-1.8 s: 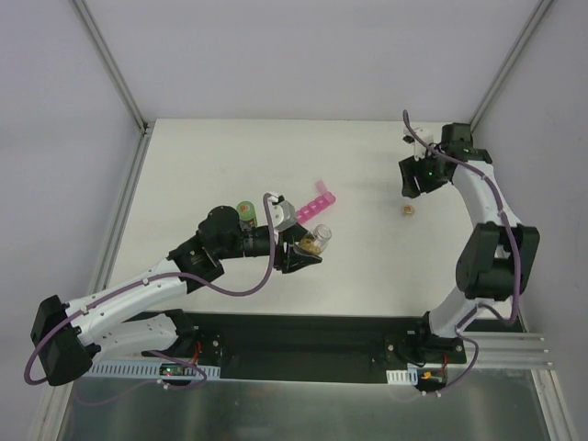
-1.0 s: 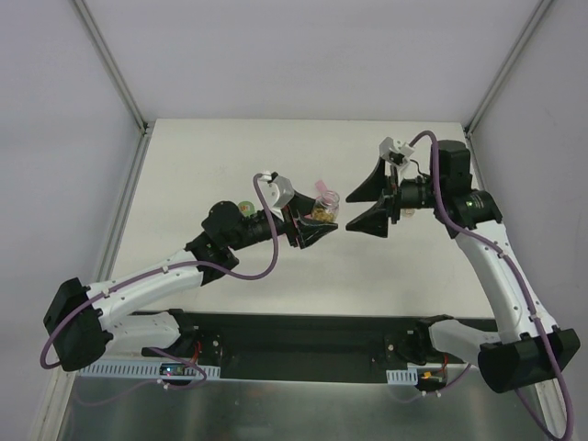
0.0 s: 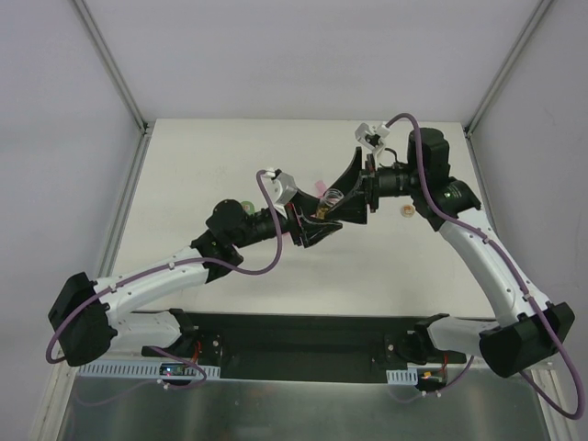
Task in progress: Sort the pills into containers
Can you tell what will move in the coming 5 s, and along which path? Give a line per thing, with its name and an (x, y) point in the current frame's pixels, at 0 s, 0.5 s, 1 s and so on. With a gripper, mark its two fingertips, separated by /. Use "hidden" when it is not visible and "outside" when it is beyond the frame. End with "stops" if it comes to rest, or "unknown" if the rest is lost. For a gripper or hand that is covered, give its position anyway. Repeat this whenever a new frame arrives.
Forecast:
clear pill bottle: (326, 207) (326, 207) (328, 210) (331, 219) (332, 223) (332, 224) (333, 224) (333, 224) (334, 221) (336, 217) (346, 223)
robot's left gripper: (335, 206)/(342, 221) (334, 206)/(341, 220) (330, 207)/(339, 229) (329, 215)/(337, 237) (329, 219)/(336, 236) (333, 219)/(339, 234) (333, 219)/(339, 234) (333, 220)/(339, 235) (333, 216)/(339, 231) (331, 213)/(342, 238) (301, 207)/(316, 234)
robot's right gripper: (324, 215)/(324, 196) (324, 211)/(324, 199) (323, 215)/(324, 202) (326, 219)/(326, 206) (326, 224)/(326, 211) (326, 224)/(326, 211) (326, 225)/(326, 211) (325, 226)/(326, 208) (325, 220)/(325, 207) (327, 219)/(328, 205) (337, 224)/(342, 210)

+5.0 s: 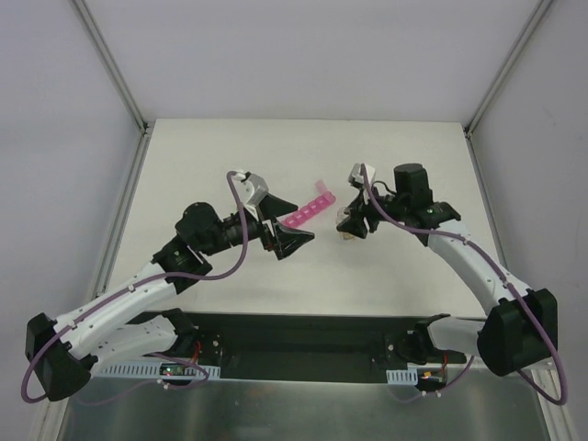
robot's left gripper: (299, 207)/(314, 233) (287, 219)/(305, 242) (287, 220)/(304, 243) (287, 221)/(304, 243) (286, 222)/(303, 245) (292, 218)/(311, 239) (317, 210)/(342, 222) (329, 204)/(355, 217) (332, 212)/(354, 225) (337, 217)/(349, 224) (338, 218)/(351, 222)
robot's right gripper: (337, 225)/(343, 212) (333, 220)/(341, 208) (329, 217)/(338, 207) (329, 218)/(338, 208) (330, 222)/(344, 209) (343, 215)/(357, 199) (380, 217)/(395, 199) (386, 225)/(400, 208) (385, 227)/(397, 211) (385, 228)/(396, 211) (385, 244)/(393, 217)

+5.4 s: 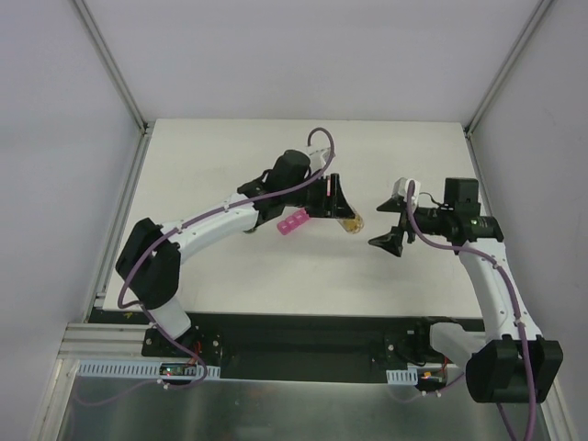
clear pill bottle: (347, 218) (348, 211) (349, 207) (348, 206) (351, 210) (360, 210) (361, 208) (354, 198) (350, 194) (347, 193) (345, 192)
robot's left gripper: (343, 214)/(354, 214) (344, 207)/(355, 205) (344, 206)/(355, 204) (344, 205)/(354, 203) (323, 189)/(343, 189) (287, 209)/(309, 227) (295, 213)/(314, 231) (278, 194)/(300, 215) (256, 203)/(278, 229) (252, 206)/(274, 232) (252, 206)/(273, 233)
robot's right gripper: (368, 241)/(376, 210) (351, 231)/(360, 201) (343, 223)/(352, 194) (341, 216)/(346, 199) (346, 224)/(350, 208) (358, 222)/(364, 207) (359, 220)/(365, 207) (355, 211)/(359, 199) (352, 203)/(353, 190) stops

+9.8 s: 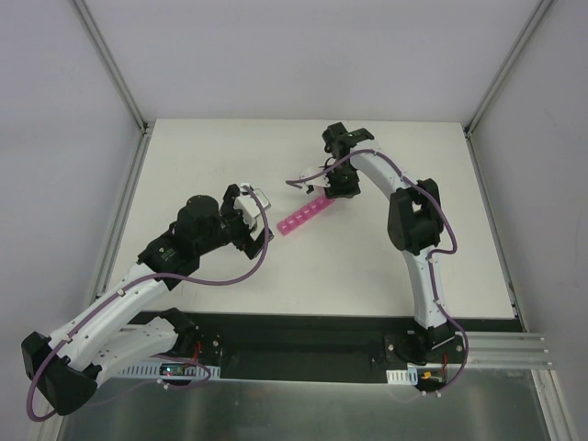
clear pill bottle: (337, 190) hidden hidden hidden (337, 191) (337, 190) (335, 186) (339, 180) (342, 174) (346, 157) (345, 147)
robot's left gripper: (253, 207)/(273, 234) (253, 207)/(273, 234) (253, 206)/(273, 234) (253, 206)/(273, 234) (253, 206)/(273, 234) (253, 206)/(273, 234) (253, 206)/(273, 234) (253, 206)/(273, 234) (252, 205)/(273, 232) (283, 169)/(306, 183) (329, 143)/(346, 154)
robot's right gripper: (349, 196)/(345, 183) (349, 196)/(344, 183) (349, 197)/(344, 183) (348, 198)/(343, 185) (348, 198)/(344, 185) (349, 198)/(346, 185) (345, 196)/(343, 183) (344, 196)/(344, 183) (343, 186)/(347, 174) (341, 170)/(345, 157) (341, 164)/(343, 149)

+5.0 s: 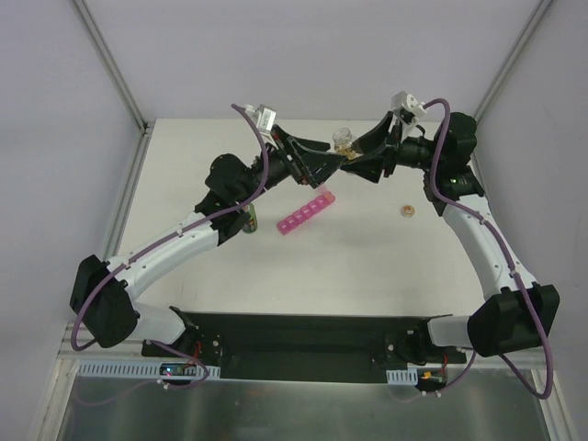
clear pill bottle: (345, 147) (346, 148) (346, 149) (348, 157) (336, 180) (330, 214) (330, 236) (331, 243) (331, 247) (332, 245) (336, 234)
robot's left gripper: (330, 143)/(346, 155) (345, 141)/(365, 155) (347, 143)/(358, 150) (350, 150)/(361, 158) (333, 167)/(345, 178) (325, 207)/(335, 220) (329, 233)/(338, 245) (331, 234)/(338, 246) (331, 240)/(338, 252) (334, 232)/(341, 245) (338, 227)/(344, 240)
robot's right gripper: (340, 164)/(343, 149) (339, 164)/(342, 148) (339, 166)/(342, 150) (338, 179)/(341, 152) (360, 210)/(365, 178) (387, 216)/(402, 195) (395, 222)/(411, 205) (402, 218)/(420, 202) (400, 213)/(416, 198) (366, 239)/(364, 214) (356, 225)/(354, 200)

